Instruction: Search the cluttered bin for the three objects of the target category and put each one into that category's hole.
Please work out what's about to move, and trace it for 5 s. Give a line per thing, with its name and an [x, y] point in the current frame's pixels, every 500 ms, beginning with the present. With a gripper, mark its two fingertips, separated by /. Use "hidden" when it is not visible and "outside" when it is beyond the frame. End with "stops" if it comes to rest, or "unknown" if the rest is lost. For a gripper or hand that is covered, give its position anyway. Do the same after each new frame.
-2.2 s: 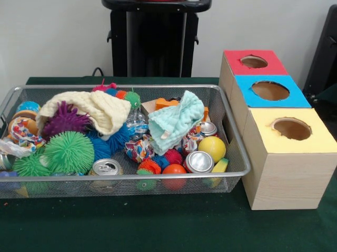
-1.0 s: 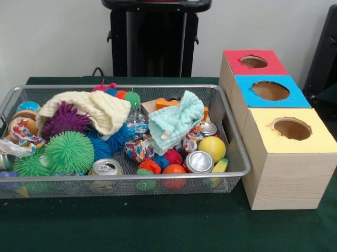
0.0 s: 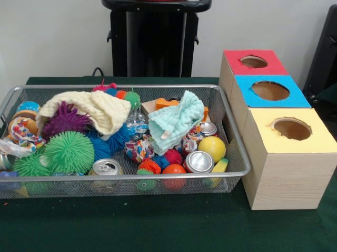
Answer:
gripper: outside [2, 60]/outside [27, 66]/[25, 80] [65, 67]/[64, 82] [82, 71]/[80, 86] [84, 87]/[81, 101] [85, 100]/[82, 114] [84, 107]/[80, 121] [82, 114]/[78, 127] [83, 116]/[78, 128] [81, 122]/[81, 122]

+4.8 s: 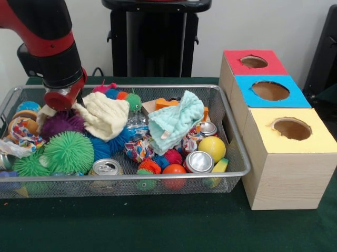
cream cloth: [87, 114] [88, 115] [94, 116] [110, 118] [119, 119] [118, 116] [125, 115] [139, 107] [157, 90] [162, 79] [160, 81]
purple spiky ball: [63, 127] [64, 125] [71, 125] [85, 123] [91, 120] [90, 119] [97, 118] [118, 108] [146, 88] [148, 80] [146, 83]
gripper: [83, 116]/[78, 128] [80, 123]/[80, 123] [84, 122]/[84, 122] [107, 120]/[107, 120] [116, 119]/[115, 119] [112, 116]/[112, 116] [117, 114]/[117, 114] [134, 107]/[134, 107] [159, 78]/[159, 78] [160, 66]/[160, 66] [159, 69]/[159, 69]

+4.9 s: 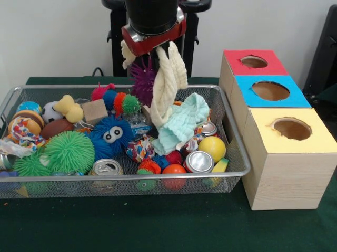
cream cloth: [160, 80] [158, 90] [158, 92] [157, 94] [153, 107] [153, 111] [154, 114] [158, 115] [166, 113] [165, 112] [158, 113]
purple spiky ball: [147, 82] [138, 94] [137, 97] [135, 98] [134, 113] [133, 116] [134, 119] [140, 119] [151, 116] [150, 116] [142, 117]
gripper: [159, 69]/[158, 69] [146, 83]/[146, 83] [147, 82]/[147, 82] [146, 84]/[146, 84] [143, 99]/[143, 99] [146, 107]/[146, 107] [147, 113]/[147, 113] [157, 116]/[157, 116] [176, 114]/[176, 114] [173, 114]/[173, 114] [159, 114]/[159, 114]

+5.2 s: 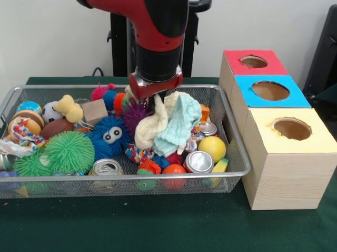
gripper: [154, 115]/[154, 115] [151, 117]/[149, 118] [161, 115]/[145, 121] [165, 104]/[149, 111] [168, 67]/[151, 76] [151, 65]/[133, 74] [119, 76]/[99, 84] [101, 87]/[81, 94] [105, 97]/[86, 103] [107, 102]/[89, 109] [104, 100]/[87, 107]

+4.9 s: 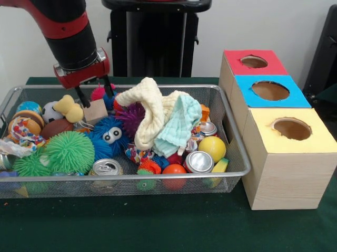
yellow plush toy with loop: [69, 109] [69, 109] [69, 109] [69, 109] [69, 109] [70, 109] [68, 108] [69, 110] [70, 113] [81, 110] [94, 100]
wooden cube: [95, 112] [95, 112] [95, 112] [95, 112] [95, 112] [95, 112] [95, 114] [94, 117] [95, 118] [95, 118] [93, 120]
gripper: [105, 100]/[88, 108] [100, 99]/[82, 107] [102, 101]/[86, 109] [97, 102]/[80, 110] [83, 102]/[66, 110] [81, 105]/[65, 114] [77, 110]/[61, 118] [72, 117]/[63, 121] [68, 122]/[68, 122] [82, 118]/[81, 118] [97, 109]/[97, 109]

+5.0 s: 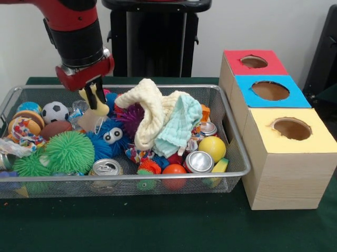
yellow plush toy with loop: [94, 100] [88, 92] [103, 68] [128, 50] [137, 44] [140, 35] [148, 27] [156, 21] [166, 18] [184, 14] [194, 14]
gripper: [97, 109]/[97, 109] [91, 99]/[91, 99] [105, 77]/[105, 77] [134, 57]/[134, 57] [142, 53]/[142, 53] [142, 45]/[142, 45] [153, 32]/[153, 32] [160, 28]/[160, 28] [171, 25]/[171, 25] [188, 22]/[188, 22] [200, 22]/[200, 22]

